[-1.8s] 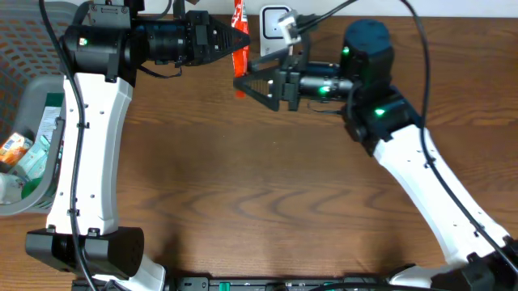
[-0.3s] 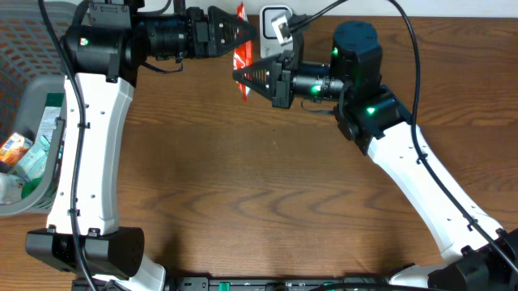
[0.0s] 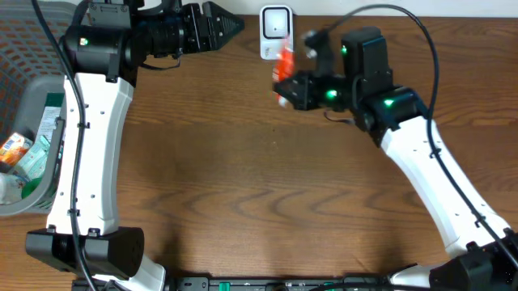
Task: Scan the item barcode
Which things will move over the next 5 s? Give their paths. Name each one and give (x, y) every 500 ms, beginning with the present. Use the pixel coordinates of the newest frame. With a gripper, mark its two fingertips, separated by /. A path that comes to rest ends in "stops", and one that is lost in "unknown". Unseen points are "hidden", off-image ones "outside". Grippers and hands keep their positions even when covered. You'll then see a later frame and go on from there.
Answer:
red stick sachet: (283, 71) (325, 109) (367, 146) (379, 151) (380, 151) (380, 151) (379, 152) (373, 154) (365, 147) (333, 116) (324, 103)
robot's left gripper: (219, 28)/(239, 23) (196, 39)/(219, 32) (189, 40)/(213, 33) (180, 50)/(205, 43) (184, 51)/(185, 51) (184, 51)/(186, 51) (183, 52)/(186, 51) (180, 53)/(189, 51) (179, 55)/(190, 52) (187, 62)/(197, 60) (227, 48)/(241, 47)
robot's right gripper: (284, 90)/(284, 90) (366, 138)/(366, 138) (355, 157)/(373, 157) (352, 129)/(395, 130) (403, 128)/(403, 128) (391, 138)/(391, 138) (387, 150)/(387, 150) (370, 155)/(393, 164) (366, 168)/(366, 168) (331, 127)/(331, 127) (323, 117)/(323, 117)

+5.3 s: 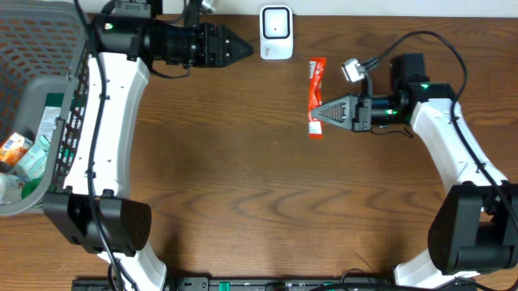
red stick sachet: (316, 98) (297, 82) (285, 81) (273, 79) (261, 78) (280, 126) (281, 150) stops
robot's left gripper: (241, 51)/(253, 50) (280, 57)/(290, 60) (285, 54)/(295, 58) (289, 56)/(290, 56) (266, 72)/(268, 73) (286, 124)/(287, 124) (277, 137)/(296, 146) (266, 129)/(267, 130) (255, 151)/(256, 152) (275, 159)/(275, 159) (281, 158)/(281, 158)
robot's right gripper: (311, 112)/(311, 112) (294, 96)/(294, 96) (284, 83)/(284, 83) (287, 85)/(282, 79) (331, 66)/(324, 61) (347, 87)/(348, 96) (337, 121)/(360, 133) (311, 113)/(334, 116) (293, 112)/(293, 112) (283, 125)/(283, 125) (276, 132)/(276, 132)

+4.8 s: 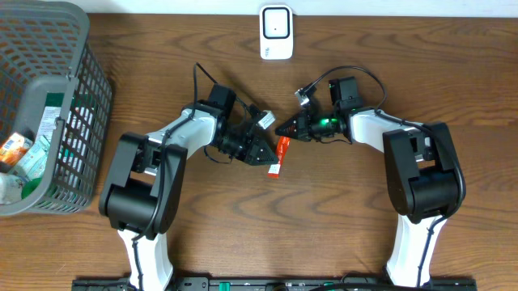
red stick sachet: (281, 150) (281, 150) (282, 150) (284, 150) (286, 147) stops
robot's left gripper: (278, 161)/(278, 162) (281, 158)/(281, 158) (284, 161)/(285, 161) (289, 166)/(290, 166) (287, 167)/(288, 167) (273, 142)/(274, 142) (275, 157)/(276, 157) (274, 151)/(275, 151) (276, 151)/(277, 151) (279, 156)/(280, 156) (282, 154)/(283, 154)
robot's right gripper: (276, 131)/(276, 131) (277, 137)/(277, 137) (285, 145)/(285, 145) (290, 135)/(290, 135) (295, 133)/(295, 133) (290, 128)/(291, 129) (307, 133)/(308, 133) (312, 130)/(312, 130) (305, 122)/(305, 122) (302, 123)/(302, 123) (298, 127)/(298, 127)

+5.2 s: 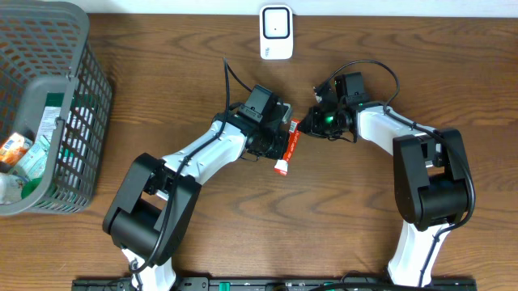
robot's left gripper: (284, 149)/(285, 149) (284, 157)/(285, 157) (279, 154)/(281, 155) (225, 100)/(228, 100) (62, 64)/(70, 60) (9, 123)/(35, 100) (8, 169)/(30, 142) (19, 193)/(40, 168) (23, 202)/(46, 175) (31, 198)/(49, 177) (29, 204)/(51, 178)
robot's right gripper: (299, 128)/(299, 128) (300, 129)/(300, 129) (298, 127)/(301, 127) (297, 121)/(311, 125) (307, 124)/(329, 126) (294, 134)/(330, 133) (294, 143)/(329, 143) (296, 159)/(331, 159) (297, 155)/(332, 155) stops

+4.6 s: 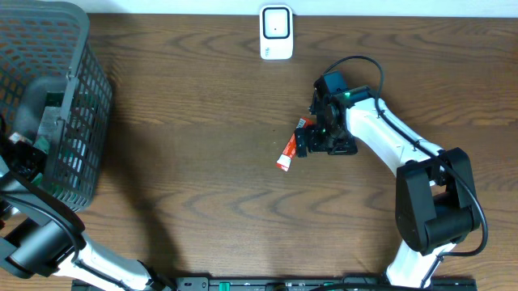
small jar with green lid: hidden hidden (31, 179) hidden hidden hidden (185, 129) (204, 135) (216, 136) stops
robot's left gripper: (31, 199)/(50, 177) (29, 204)/(52, 178) (34, 203)/(53, 181) outside/(6, 150) outside (80, 108)/(111, 90) (158, 120)/(186, 113) (192, 126)/(218, 124) (202, 131)/(227, 130) stops
robot's right gripper: (297, 154)/(332, 153) (297, 154)/(332, 153) (297, 153)/(332, 152) (297, 153)/(332, 152) (296, 151)/(331, 150) (300, 143)/(334, 148) (293, 139)/(319, 145) (291, 136)/(314, 142) (280, 141)/(303, 145) (281, 143)/(283, 143) (284, 141)/(284, 141)

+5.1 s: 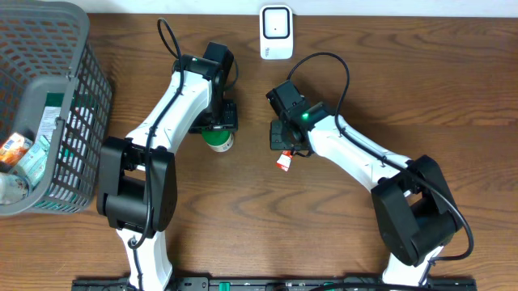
red stick sachet: (294, 144) (294, 144) (307, 145) (320, 145) stops
small jar with green lid: (218, 137) (217, 138) (217, 138) (217, 138) (217, 138) (224, 141) (232, 145) (241, 150) (250, 156) (259, 162) (259, 163)
robot's left gripper: (203, 131)/(228, 129) (202, 132)/(230, 130) (198, 128)/(229, 126) (184, 108)/(217, 103) (179, 107)/(196, 105) (180, 117)/(191, 116) (206, 132)/(214, 131) (235, 139)/(244, 139) (252, 138)/(255, 139) (199, 110)/(201, 109) (204, 141)/(206, 141)
robot's right gripper: (284, 140)/(284, 140) (286, 146)/(286, 146) (291, 147)/(291, 147) (318, 147)/(318, 147) (316, 126)/(323, 126) (294, 145)/(297, 145) (302, 149)/(304, 149) (306, 152)/(312, 151) (312, 152)/(312, 152) (267, 132)/(267, 132) (260, 142)/(260, 142)

